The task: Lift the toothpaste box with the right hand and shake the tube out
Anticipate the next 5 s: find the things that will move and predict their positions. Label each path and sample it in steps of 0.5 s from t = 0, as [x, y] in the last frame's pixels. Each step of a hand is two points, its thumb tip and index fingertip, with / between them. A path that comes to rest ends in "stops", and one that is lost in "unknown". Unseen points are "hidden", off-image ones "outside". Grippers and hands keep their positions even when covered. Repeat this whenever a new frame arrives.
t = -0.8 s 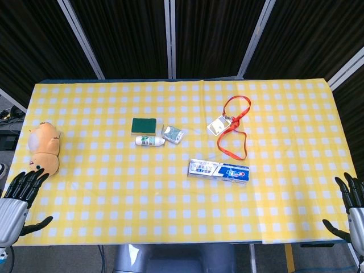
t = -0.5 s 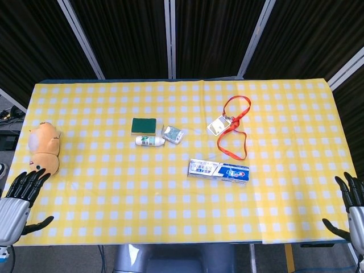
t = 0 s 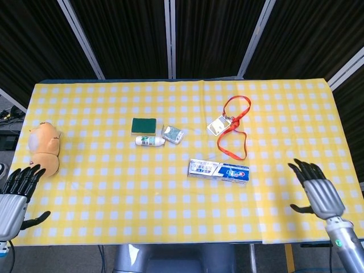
blue and white toothpaste box: [218, 171] [218, 171] [218, 172] [217, 173] [220, 166] [232, 151] [241, 137] [250, 134] [255, 134] [263, 129] [251, 147]
toothpaste tube: hidden hidden hidden hidden hidden hidden hidden hidden [222, 145] [195, 151] [177, 156]
right robot hand: [291, 205]/[288, 164] [245, 183]/[235, 148] [233, 182]/[227, 155] [223, 182]/[219, 161] [229, 176]/[219, 155] [244, 160]/[230, 138] [255, 145]/[240, 122] [263, 143]/[238, 123] [269, 143]/[242, 123] [285, 138]/[268, 109] [272, 155]/[260, 124]

